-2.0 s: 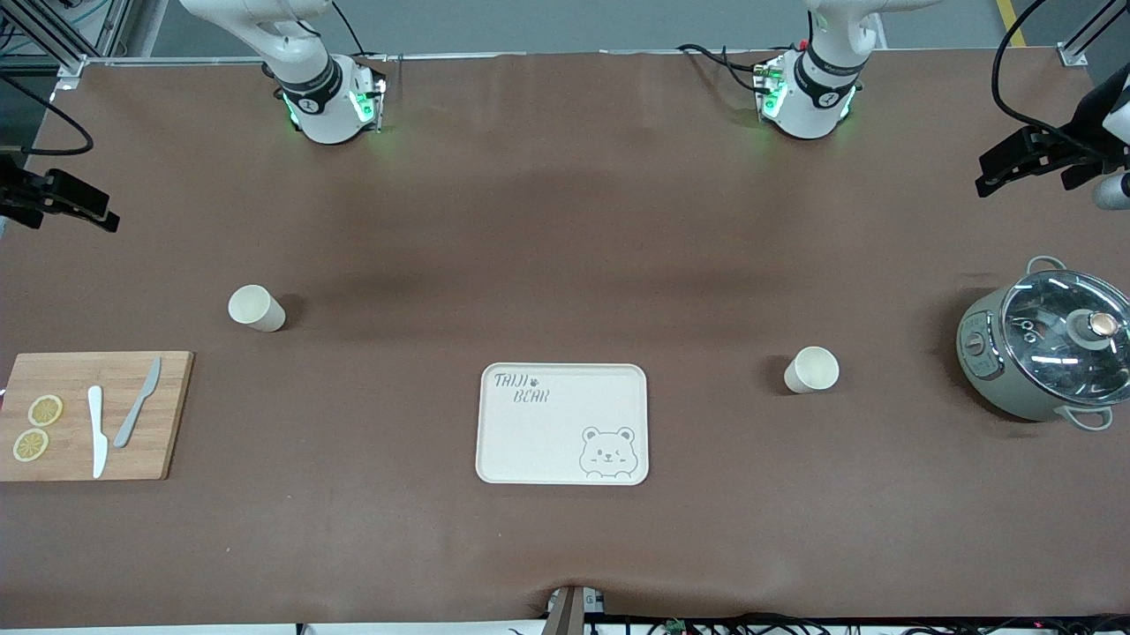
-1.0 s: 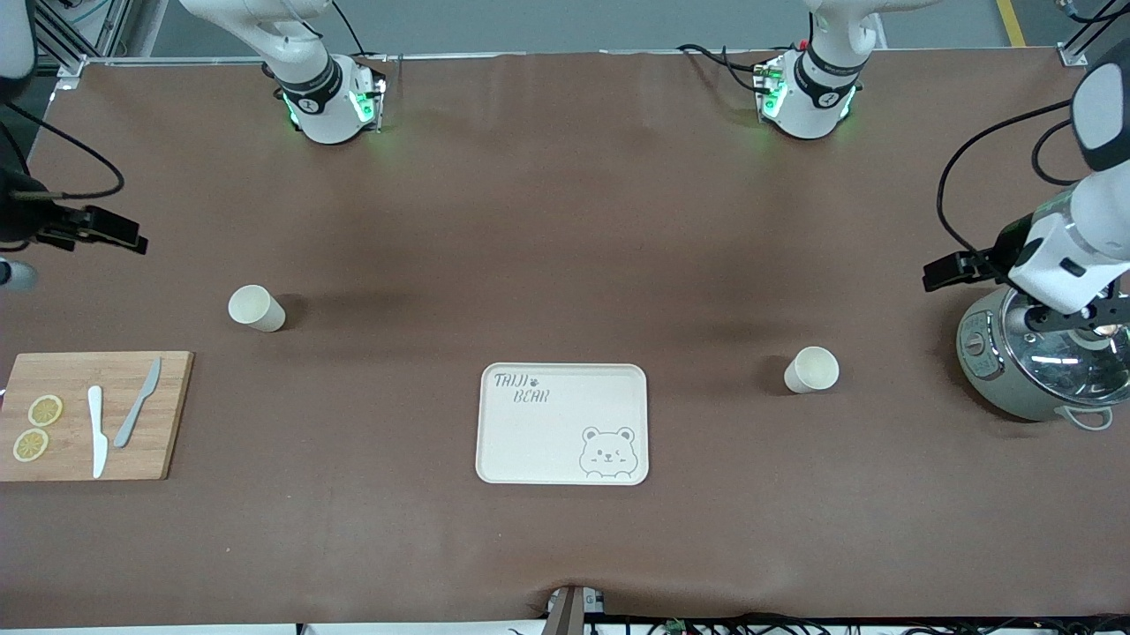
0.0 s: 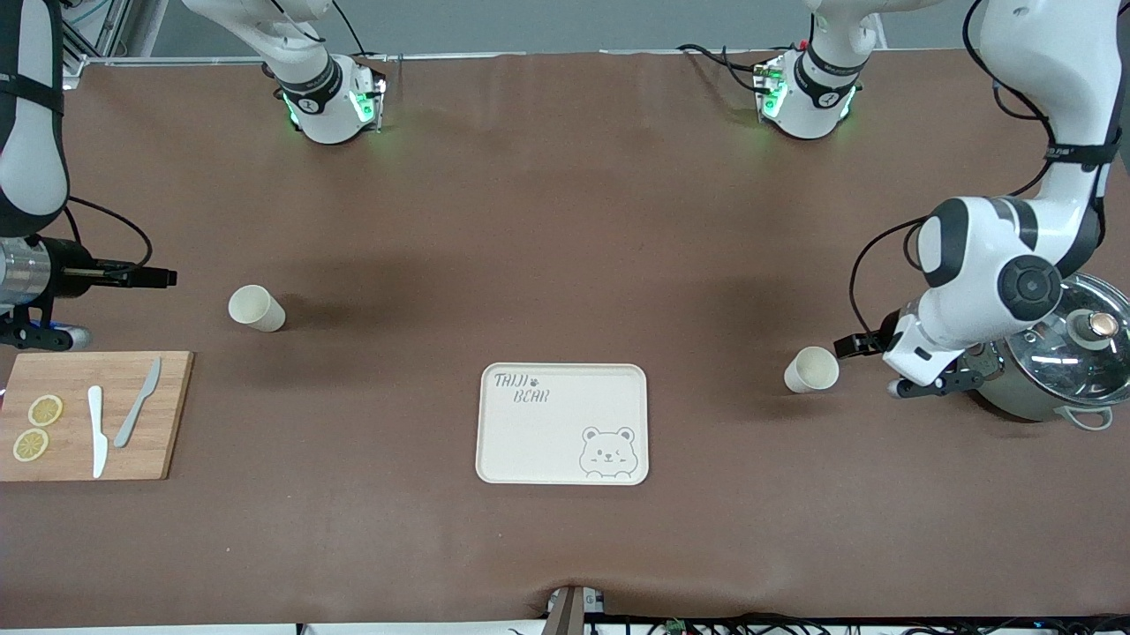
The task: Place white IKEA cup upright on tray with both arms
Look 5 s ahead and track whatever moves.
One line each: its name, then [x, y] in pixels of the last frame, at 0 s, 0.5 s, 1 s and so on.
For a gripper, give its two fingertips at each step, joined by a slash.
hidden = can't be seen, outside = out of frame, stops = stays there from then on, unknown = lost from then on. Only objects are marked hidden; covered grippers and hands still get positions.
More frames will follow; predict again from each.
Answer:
white cup: [256, 309] [256, 309] [256, 309] [256, 309] [256, 309] [258, 309] [259, 307] [257, 304] [254, 298] [289, 306] [340, 326]
white cup: [810, 370] [810, 370] [810, 372] [807, 379] [788, 384] [732, 378] [682, 379] [647, 386] [623, 392] stops
robot's left gripper: [841, 354]/[889, 347] [826, 363]/[858, 359] [828, 366]/[832, 366] [827, 379]/[829, 378] [813, 384]/[815, 383] [749, 374]/[751, 373] [679, 380]/[681, 380] [639, 387]/[641, 386] [636, 387]/[638, 386] [622, 398]/[654, 385] [711, 414]/[760, 388]
robot's right gripper: [118, 271]/[173, 278] [129, 284]/[182, 292] [130, 292]/[182, 298] [155, 302]/[208, 304] [171, 304]/[220, 307] [192, 307]/[237, 309] [218, 301]/[249, 303] [238, 295]/[240, 295] [227, 292]/[229, 292] [251, 292]/[253, 292] [312, 308]/[313, 308]

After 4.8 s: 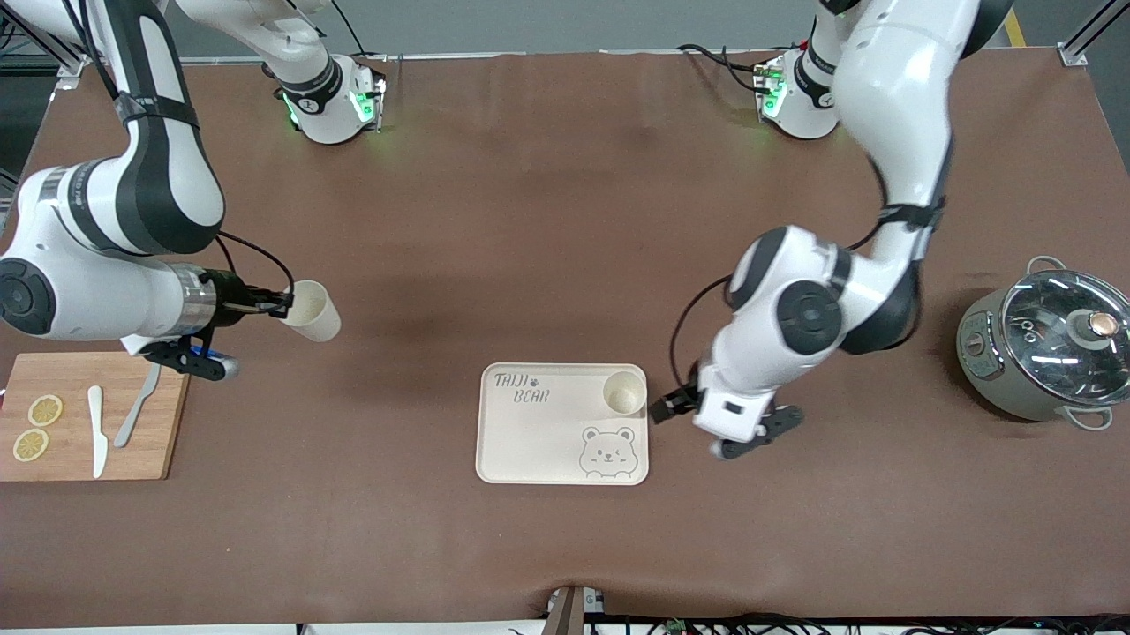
white cup: [313, 310] [392, 357] [454, 382] [496, 397] stops
robot's left gripper: [658, 415]/[705, 392] [816, 408]/[866, 380] [896, 389]/[954, 363] [956, 328]/[1023, 307] [944, 241]/[1014, 228] [935, 216]/[1006, 207] [946, 193]/[1018, 184] [951, 192]/[1023, 183] [953, 193]/[1026, 185] [959, 197]/[1033, 189] [970, 197]/[1046, 188]
robot's right gripper: [287, 298]/[289, 298] [370, 339]/[371, 340] [461, 368]/[462, 369] [494, 378]/[495, 380] [503, 369]/[508, 381] [493, 359]/[510, 396] [458, 344]/[482, 389] [391, 341]/[417, 390] [266, 294]/[309, 334] [124, 264]/[182, 284] [62, 214]/[130, 214]

